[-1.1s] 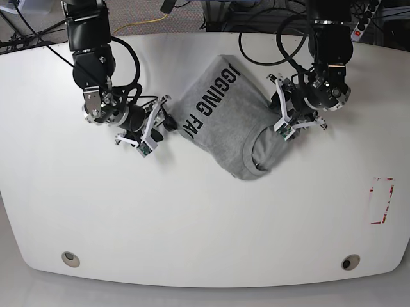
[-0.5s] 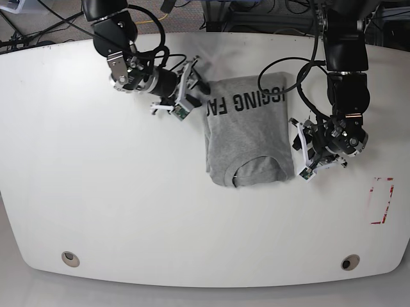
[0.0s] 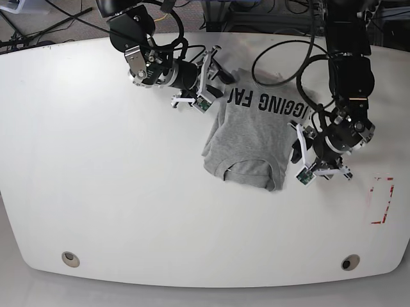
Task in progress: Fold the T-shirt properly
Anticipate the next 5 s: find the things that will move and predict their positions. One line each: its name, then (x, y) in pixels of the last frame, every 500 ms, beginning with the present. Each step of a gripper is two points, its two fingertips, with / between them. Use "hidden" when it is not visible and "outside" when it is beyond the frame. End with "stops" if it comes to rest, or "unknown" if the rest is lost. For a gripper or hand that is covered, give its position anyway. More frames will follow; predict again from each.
grey T-shirt with black lettering: (255, 130) (255, 130) (255, 130) (276, 134) (350, 133) (398, 121) (404, 118) stops
robot's left gripper: (306, 177)/(296, 168) (289, 153)/(266, 142) (269, 142)/(245, 133) (273, 135)/(251, 128) (363, 134)/(342, 130) outside/(402, 114) outside/(394, 140) (366, 150)/(342, 151) (347, 93)/(322, 94) (340, 19)/(315, 19) outside
robot's right gripper: (231, 84)/(221, 95) (194, 101)/(183, 112) (177, 108)/(165, 117) (177, 109)/(165, 118) (172, 112)/(159, 121) (172, 117)/(159, 126) (172, 130)/(159, 139) (143, 153)/(128, 158) (120, 105)/(106, 108) (121, 46)/(107, 50) outside

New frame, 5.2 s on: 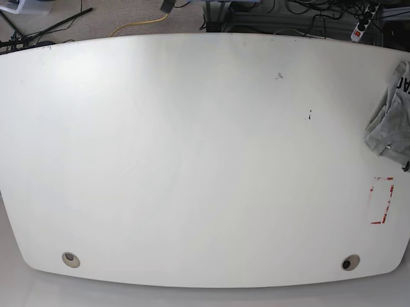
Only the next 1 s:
robot's right gripper: outside (162, 1)/(150, 3) (159, 13)/(148, 13)

